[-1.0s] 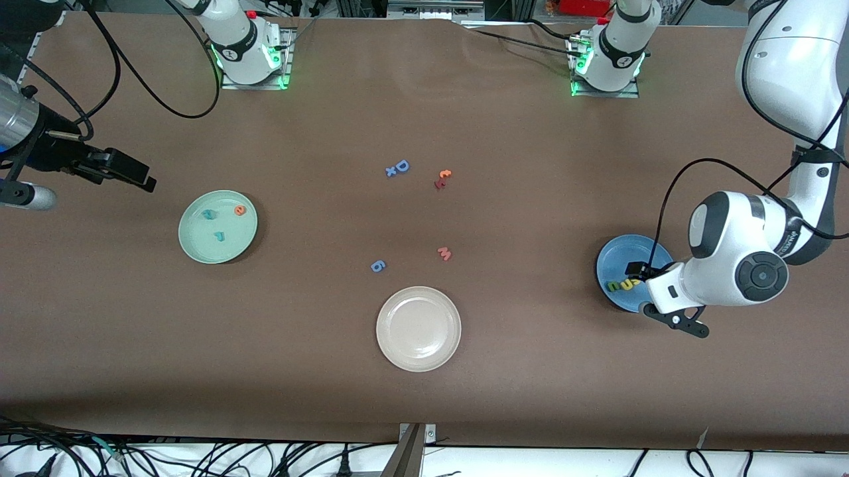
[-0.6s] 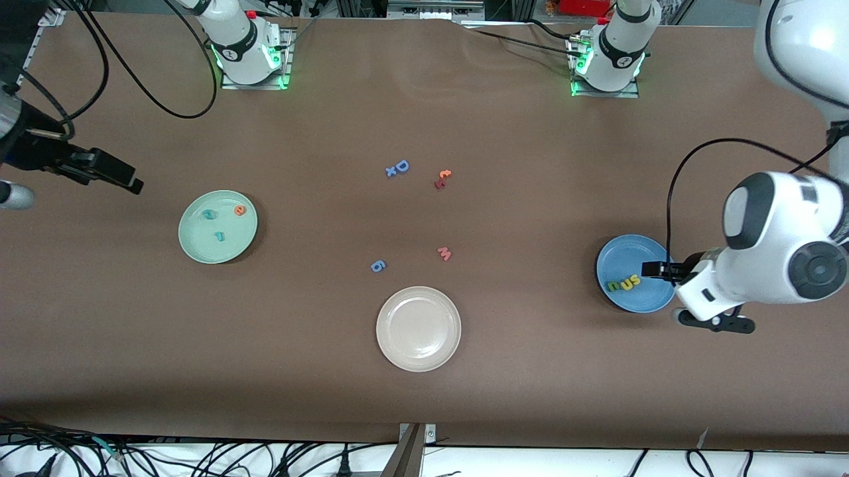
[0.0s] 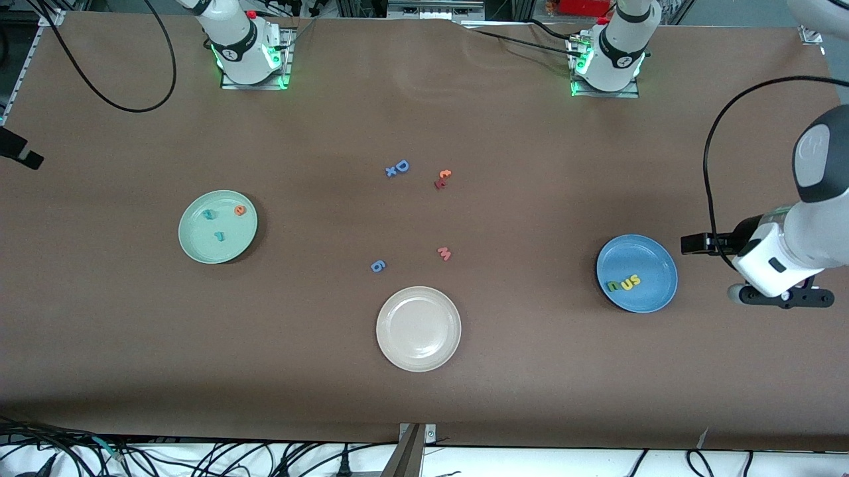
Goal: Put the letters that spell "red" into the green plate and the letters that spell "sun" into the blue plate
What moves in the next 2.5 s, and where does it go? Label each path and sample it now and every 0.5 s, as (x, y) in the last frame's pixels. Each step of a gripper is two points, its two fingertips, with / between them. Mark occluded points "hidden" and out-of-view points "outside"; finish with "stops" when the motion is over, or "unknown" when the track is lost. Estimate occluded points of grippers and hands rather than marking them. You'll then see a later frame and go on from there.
robot's left gripper: (684, 248)/(733, 250) (702, 229)/(755, 231) (719, 208)/(773, 211) (719, 195)/(773, 199) (714, 189)/(767, 194) (713, 187)/(766, 192)
robot's right gripper: outside/(41, 165) outside/(35, 162) outside/(37, 165) (2, 165)/(55, 175) (9, 167)/(62, 177) (14, 168)/(65, 179)

